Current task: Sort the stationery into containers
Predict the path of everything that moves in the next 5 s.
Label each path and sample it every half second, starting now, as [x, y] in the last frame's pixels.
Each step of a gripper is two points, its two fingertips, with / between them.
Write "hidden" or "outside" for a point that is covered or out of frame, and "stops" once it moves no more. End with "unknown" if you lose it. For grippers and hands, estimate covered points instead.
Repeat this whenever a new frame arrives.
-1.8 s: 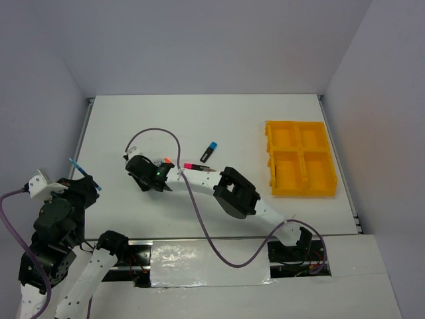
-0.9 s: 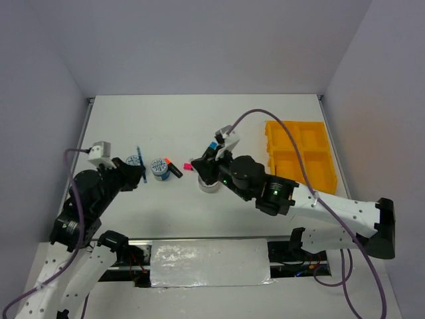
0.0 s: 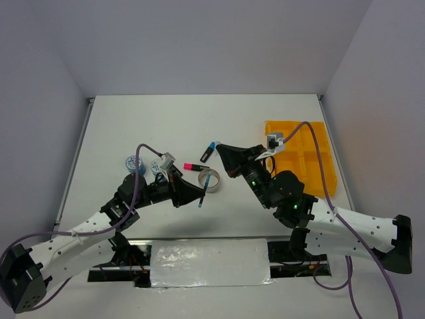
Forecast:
blue pen: [205, 190] [208, 188] [208, 188] [206, 186] [205, 184] [203, 183] [203, 183] [201, 181] [200, 179] [197, 182] [196, 186]
clear pen cap: [216, 148] [213, 154] [211, 158] [210, 161] [209, 161] [207, 162] [206, 163] [203, 162] [201, 160] [197, 163] [195, 168]
robot's left gripper: [203, 191]/[204, 192] [207, 189]/[207, 191] [207, 189]/[207, 190] [205, 186]/[206, 188] [204, 185]/[205, 186] [201, 182]/[202, 183] [202, 184]/[202, 185] [200, 181]/[200, 183] [199, 182]/[200, 183] [203, 182]/[205, 189] [205, 189]/[205, 190]
robot's right gripper: [218, 144]/[219, 144] [214, 151]/[215, 151] [213, 156]/[214, 156] [212, 157]/[213, 157] [210, 158]/[211, 158] [208, 159]/[209, 159] [208, 161]/[209, 160] [203, 167]/[206, 165] [197, 175]/[198, 174] [195, 178]/[196, 177] [192, 183]/[194, 179]

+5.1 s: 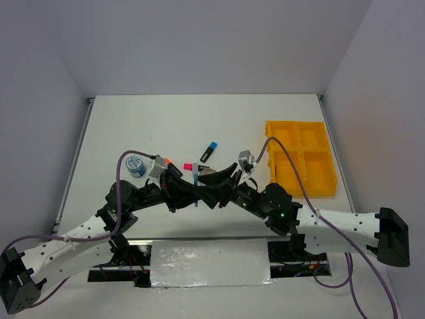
blue pen: [196, 187] [199, 195] [201, 198] [202, 197] [205, 197] [205, 196] [204, 194] [202, 191] [217, 184] [267, 157] [287, 166]
clear pen cap: [195, 169] [200, 175] hidden hidden hidden hidden hidden [203, 175] [219, 168] [272, 140] hidden
robot's left gripper: [205, 191]/[205, 193] [207, 200]/[208, 202] [209, 202]/[209, 204] [209, 200]/[209, 202] [213, 199]/[213, 201] [211, 197]/[212, 199] [211, 196]/[211, 198] [210, 194]/[210, 196] [205, 184]/[213, 203] [165, 181]/[185, 187] [150, 191]/[169, 197]
robot's right gripper: [191, 187]/[196, 177] [187, 181]/[195, 162] [188, 175]/[189, 173] [191, 172]/[192, 171] [198, 171]/[198, 169] [198, 167]/[199, 165] [197, 165]/[197, 164] [195, 187]/[201, 180] [199, 187]/[199, 186] [266, 150]/[267, 150] [289, 160]/[290, 160]

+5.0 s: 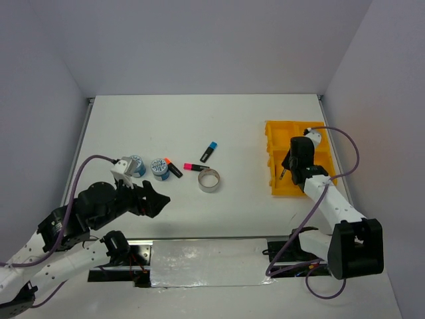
blue pen: [287, 166] [285, 167] [282, 177] hidden hidden hidden [286, 177] stops
tape roll: [209, 180] [209, 180] [209, 180] [209, 180] [211, 179] [212, 178] [265, 137] [284, 133] [282, 140] hidden hidden
robot's left gripper: [150, 191]/[169, 197] [151, 193]/[169, 202] [130, 176]/[156, 175] [94, 179]/[119, 167] [104, 179]/[129, 169] [103, 179]/[129, 169] [104, 178]/[130, 169] [107, 178]/[133, 170] [111, 177]/[136, 169] [99, 184]/[124, 172] [84, 191]/[106, 175]
robot's right gripper: [289, 160]/[290, 160] [287, 159]/[288, 160] [279, 157]/[293, 163] [232, 160]/[248, 159] [211, 173]/[223, 170] [220, 178]/[220, 178] [275, 136]/[276, 137] [294, 134]/[294, 135] [291, 128]/[303, 135] [215, 126]/[237, 123] [158, 175]/[173, 160]

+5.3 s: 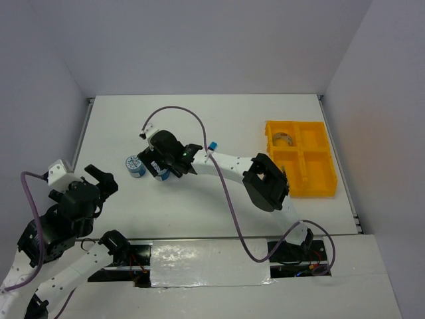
blue jar with patterned lid: [160, 169] [158, 168] [154, 169] [152, 170] hidden hidden hidden hidden [306, 130] stops
robot's left gripper: [87, 188]/[110, 174] [89, 186]/[112, 173] [90, 186]/[113, 172] [91, 185]/[114, 172] [92, 184]/[116, 172] [94, 184]/[117, 173] [98, 182]/[122, 172] [104, 180]/[128, 172] [108, 178]/[133, 172] [110, 178]/[134, 172] [88, 187]/[111, 173]
robot's right gripper: [150, 168]/[166, 153] [149, 169]/[162, 156] [152, 177]/[166, 163] [143, 175]/[157, 161] [148, 177]/[158, 165] [200, 133]/[216, 125] [301, 119]/[315, 128] [306, 115]/[319, 124] [304, 120]/[316, 128] [303, 103]/[320, 114] [174, 121]/[194, 115]

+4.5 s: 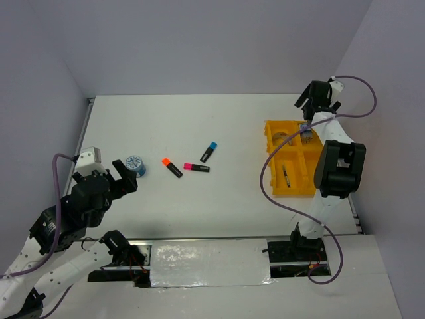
blue jar with patterned lid: [135, 166] [135, 166] [135, 166] [136, 168] [143, 173] [218, 143] hidden hidden hidden hidden hidden
robot's left gripper: [110, 178]/[134, 172] [89, 186]/[112, 172] [84, 189]/[106, 174] [89, 185]/[112, 172] [91, 183]/[113, 170] [92, 183]/[115, 170] [98, 180]/[122, 169] [100, 179]/[124, 170] [102, 178]/[126, 170] stops
robot's right gripper: [303, 104]/[320, 116] [182, 117]/[202, 112] [133, 175]/[147, 161] [123, 169]/[137, 155] [129, 177]/[139, 165] [174, 148]/[189, 138] [300, 116]/[314, 125] [315, 121]/[329, 129] [310, 125]/[324, 133] [309, 130]/[323, 138] [310, 130]/[323, 139]

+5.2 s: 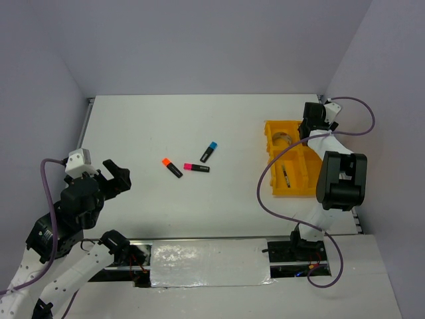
robot's right gripper: [310, 130]/[323, 139] [309, 131]/[323, 140] [309, 126]/[322, 135] [307, 124]/[321, 132] [312, 124]/[327, 133] [309, 129]/[323, 137] [310, 130]/[324, 137] [310, 131]/[324, 139] [308, 133]/[322, 140] [306, 132]/[321, 139] [306, 121]/[325, 132]

